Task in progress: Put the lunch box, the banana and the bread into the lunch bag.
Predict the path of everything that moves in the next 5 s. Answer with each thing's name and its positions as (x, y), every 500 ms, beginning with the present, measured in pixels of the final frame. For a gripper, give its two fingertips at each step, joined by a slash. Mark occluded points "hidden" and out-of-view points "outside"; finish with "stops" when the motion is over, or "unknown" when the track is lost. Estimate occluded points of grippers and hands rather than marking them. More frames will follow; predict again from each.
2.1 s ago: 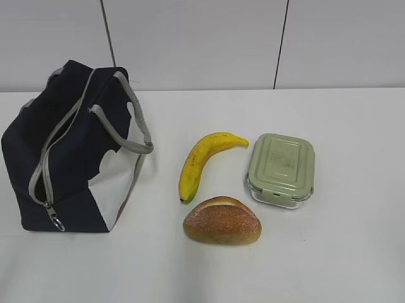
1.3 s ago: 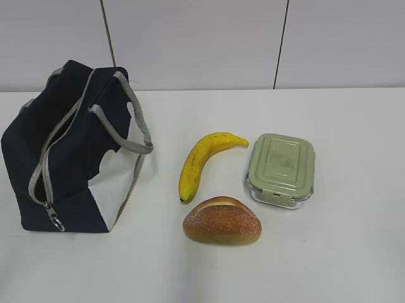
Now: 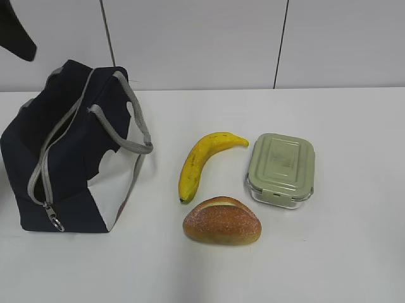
robot's left gripper: outside/(27, 54) (24, 98)/(55, 94) (40, 100)/(49, 100) (53, 98)/(53, 98) stops
robot's right gripper: outside outside outside outside outside outside outside outside (323, 148)/(351, 160) (300, 168)/(324, 178) (300, 159)/(318, 174)

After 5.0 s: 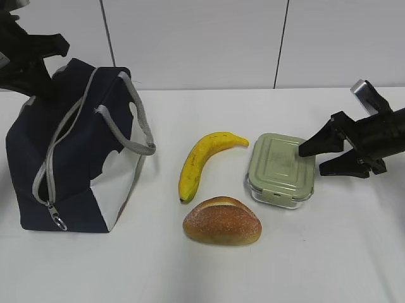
navy and white lunch bag: (77, 149) (78, 148) (78, 148) (78, 148) (79, 148) (80, 148) (81, 148) (83, 147) (87, 146) (89, 145) (91, 145)
green-lidded lunch box: (281, 170) (279, 170) (279, 170) (279, 171) (273, 158) (260, 130) (247, 102) (215, 75) (164, 67) (143, 90) (141, 107)
robot's left gripper: (56, 98)/(56, 98) (56, 95)/(57, 95) (56, 95)/(57, 95) (57, 95)/(57, 95) (57, 95)/(57, 95) (57, 95)/(57, 95) (60, 94)/(60, 94) (69, 91)/(69, 91) (76, 88)/(76, 88) (78, 87)/(78, 87) (79, 88)/(79, 88)
robot's right gripper: (301, 158)/(319, 173) (293, 165)/(308, 181) (292, 168)/(306, 183) (293, 168)/(304, 180) (292, 169)/(304, 181) (291, 164)/(301, 176) (281, 114)/(292, 127) (222, 53)/(236, 69) (180, 51)/(198, 69) (147, 61)/(167, 80) (160, 88)/(181, 101)

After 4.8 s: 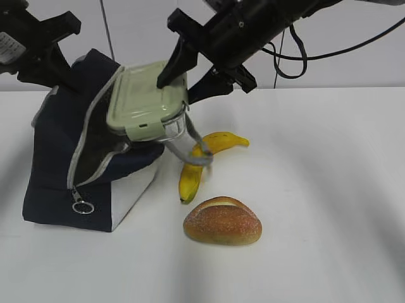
green-lidded lunch box: (147, 103) (133, 112) (117, 130) (103, 151) (98, 158) stops
robot's left gripper: (79, 88)/(79, 88) (79, 88)/(79, 88) (79, 89)/(79, 89) (82, 96)/(82, 96) (80, 97)/(80, 97) stops
robot's right gripper: (162, 84)/(182, 97) (147, 92)/(170, 103) (113, 117)/(137, 125) (91, 142)/(115, 148) (89, 143)/(125, 148) (104, 98)/(140, 102) (142, 57)/(178, 55) (212, 110)/(247, 108) (205, 124)/(239, 125) (198, 121)/(231, 125) (196, 117)/(229, 124)

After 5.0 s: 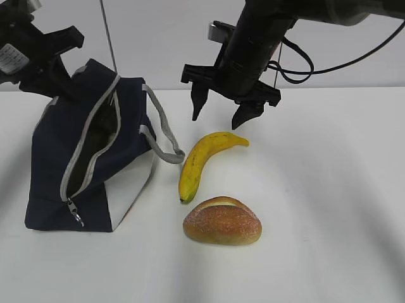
yellow banana: (204, 159) (204, 159) (204, 159) (207, 156) (207, 120) (173, 72) (136, 86) (115, 115) (100, 131) (88, 144) (87, 146)
robot's left gripper: (79, 98)/(79, 98) (78, 99)/(78, 98) (77, 99)/(77, 99) (76, 100)/(76, 100) (75, 100)/(75, 100) (78, 99)/(78, 99) (76, 94)/(76, 93) (69, 89)/(69, 89) stops
robot's right gripper: (196, 118)/(229, 124) (194, 129)/(225, 140) (189, 146)/(217, 158) (187, 158)/(202, 165) (201, 128)/(217, 128) (153, 50)/(170, 54) (111, 61)/(129, 68) (93, 104)/(112, 109) (87, 130)/(110, 137) (80, 110)/(115, 117) (111, 80)/(145, 79)

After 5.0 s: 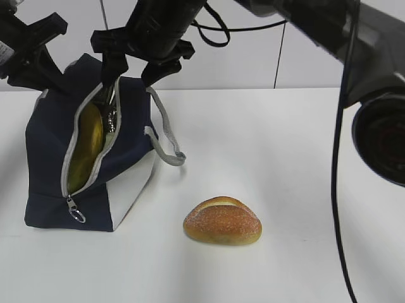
brown bread roll: (222, 222) (222, 222) (222, 222) (222, 222) (222, 222) (220, 223) (219, 224) (218, 221) (217, 208) (195, 155) (140, 113)
robot's right gripper: (111, 80)/(145, 79) (189, 125)/(220, 110) (228, 191)/(253, 164) (231, 187)/(252, 158) (233, 211)/(247, 179) (225, 223)/(236, 190) (219, 239)/(227, 206) (222, 235)/(225, 211) (223, 225)/(226, 205) (208, 156)/(216, 138) (145, 109)/(163, 99)

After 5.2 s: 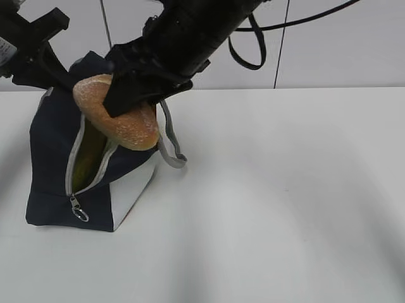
navy and white lunch bag: (90, 146) (91, 146) (92, 146) (91, 146) (91, 146) (91, 146) (92, 146) (98, 132) (154, 98) (171, 109) (177, 122)
yellow banana: (89, 146) (89, 146) (89, 146) (90, 144) (90, 143) (91, 143) (91, 143) (96, 138) (149, 109) (166, 115) (174, 113)
brown bread roll: (116, 112) (116, 131) (114, 139) (119, 139) (120, 139) (120, 139) (124, 138) (125, 129) (171, 91) hidden hidden
robot's left gripper: (75, 89)/(75, 89) (75, 90)/(76, 90) (76, 91)/(76, 91) (76, 91)/(76, 91) (76, 91)/(76, 91) (76, 92)/(76, 92) (76, 92)/(76, 92) (86, 83)/(86, 83) (126, 49)/(126, 49) (145, 63)/(145, 63) (148, 72)/(148, 72)
robot's right gripper: (115, 109)/(137, 104) (109, 123)/(133, 125) (95, 122)/(128, 128) (88, 119)/(127, 122) (135, 86)/(168, 84) (152, 105)/(176, 106) (148, 132)/(157, 132) (153, 101)/(154, 101) (204, 42)/(205, 42) (211, 68)/(212, 68) (206, 85)/(207, 85)

